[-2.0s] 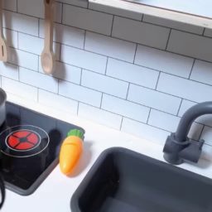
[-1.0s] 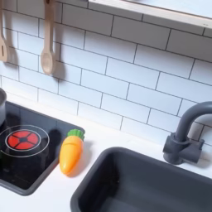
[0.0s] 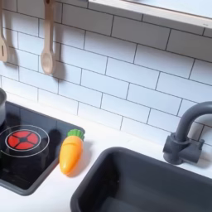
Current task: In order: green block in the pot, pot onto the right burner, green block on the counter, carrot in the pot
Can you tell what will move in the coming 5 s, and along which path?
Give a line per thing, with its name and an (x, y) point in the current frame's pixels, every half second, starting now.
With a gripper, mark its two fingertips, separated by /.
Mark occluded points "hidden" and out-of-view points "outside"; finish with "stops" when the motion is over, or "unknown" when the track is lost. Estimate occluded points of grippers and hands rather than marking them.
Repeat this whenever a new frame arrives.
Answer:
black robot gripper: outside outside outside outside outside (0, 133)/(0, 146) (0, 137)/(1, 151) (0, 144)/(0, 158) (0, 148)/(0, 161) (0, 151)/(0, 163) (0, 151)/(0, 163)

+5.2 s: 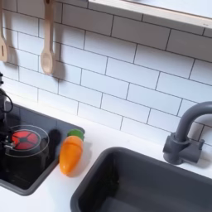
black robot gripper: (0, 152)/(0, 162) (0, 143)/(0, 154) (0, 114)/(0, 125) outside outside outside outside outside outside (0, 105)/(4, 117) (0, 107)/(8, 118)

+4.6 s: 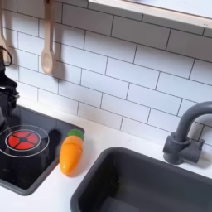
steel pot: (2, 107) (2, 111) (1, 118) (2, 124) (4, 128) (7, 130) (10, 132) stops
black robot gripper: (0, 105)/(6, 117) (0, 109)/(8, 120) (0, 123)/(6, 129) (2, 132)/(9, 136) (7, 136)/(14, 140) (12, 141)/(19, 145) (15, 143)/(25, 147) (10, 136)/(33, 143) (3, 124)/(33, 132) (0, 125)/(25, 130) (0, 128)/(17, 131)

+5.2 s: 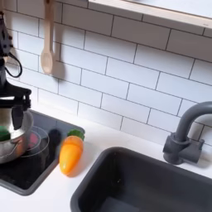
green block: (3, 134) (3, 134) (3, 134) (3, 134) (3, 134) (3, 134) (3, 134) (3, 134) (3, 134) (2, 133) (7, 121)
black robot gripper: (0, 128)/(17, 130) (0, 128)/(20, 128) (0, 132)/(20, 130) (0, 135)/(11, 131) (0, 136)/(9, 132) (0, 138)/(12, 132) (0, 140)/(21, 133) (0, 146)/(17, 140) (0, 146)/(12, 142) (0, 144)/(10, 140) (0, 127)/(19, 124)

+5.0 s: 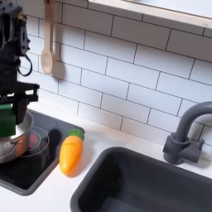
green block: (7, 121) (25, 104) (61, 103) (83, 131) (78, 150) (72, 159) (69, 165) (65, 170) (62, 174) (61, 174) (60, 175)
black robot gripper: (0, 127)/(19, 124) (12, 110)/(37, 109) (48, 109)/(73, 108) (70, 135)/(95, 137) (64, 153)/(90, 156) (60, 161)/(87, 164) (57, 162)/(88, 167) (55, 164)/(88, 170) (52, 161)/(86, 169) (49, 153)/(79, 162) (46, 144)/(73, 156)

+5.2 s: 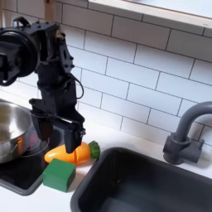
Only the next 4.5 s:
green block: (59, 175) (59, 175) (59, 175) (59, 176) (59, 177) (59, 177) (59, 179) (59, 181) stops
orange toy carrot: (73, 153) (73, 153) (73, 153) (79, 153) (83, 153) (87, 153) (87, 152) (85, 145) (71, 119) (35, 103)
black robot gripper: (44, 140)/(70, 153) (51, 145)/(71, 158) (53, 149)/(70, 162) (59, 153)/(74, 169) (63, 156)/(77, 174) (67, 157)/(80, 174) (69, 156)/(82, 170) (65, 150)/(80, 162) (48, 126)/(68, 138) (11, 113)/(33, 125)

